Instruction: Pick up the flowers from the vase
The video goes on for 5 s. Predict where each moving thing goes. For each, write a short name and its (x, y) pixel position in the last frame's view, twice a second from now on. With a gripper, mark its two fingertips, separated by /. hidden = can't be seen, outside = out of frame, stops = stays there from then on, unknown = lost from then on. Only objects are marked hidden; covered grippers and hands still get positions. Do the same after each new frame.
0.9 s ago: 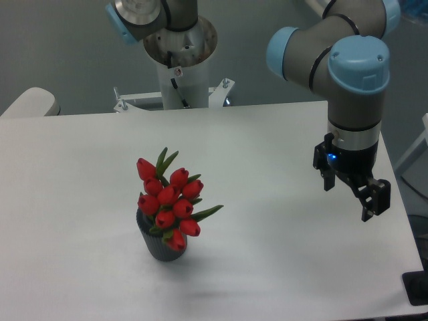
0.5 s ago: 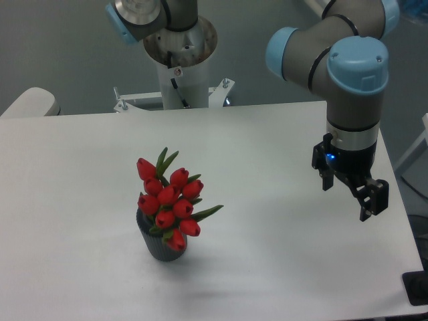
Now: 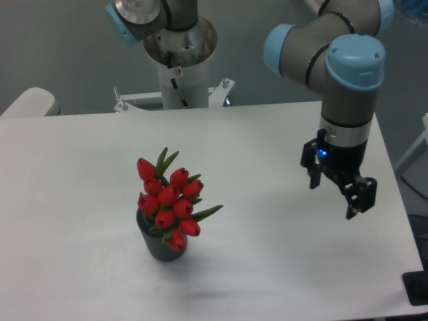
red tulip bouquet: (170, 203) (170, 203) (170, 203) (170, 203) (170, 203) (170, 203) (170, 204) (168, 203) (165, 200) (162, 197) (163, 196)
gripper: (353, 215)/(318, 187) (316, 211)/(282, 185) (271, 205)/(237, 180) (234, 204)/(202, 176) (207, 209)/(177, 180) (192, 213)/(162, 183) (176, 218)/(149, 187) (172, 222)/(146, 190) (172, 222)/(148, 193) (164, 218)/(150, 201) (164, 215)/(154, 203)

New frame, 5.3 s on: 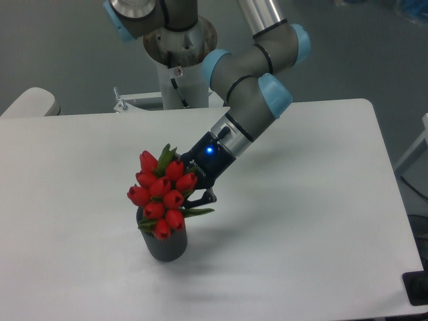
red tulip bouquet: (163, 196) (173, 187) (177, 175) (181, 161) (190, 150) (205, 144) (226, 139) (262, 145) (303, 170) (331, 200) (330, 204)
gripper: (165, 214)/(155, 203) (173, 210)/(162, 198) (175, 198)/(163, 187) (173, 186)/(160, 174) (185, 180)/(171, 168) (200, 175)/(185, 163) (210, 170)/(197, 160) (248, 174)/(233, 164) (293, 201)/(278, 193) (317, 224)/(302, 216) (319, 226)/(304, 219)

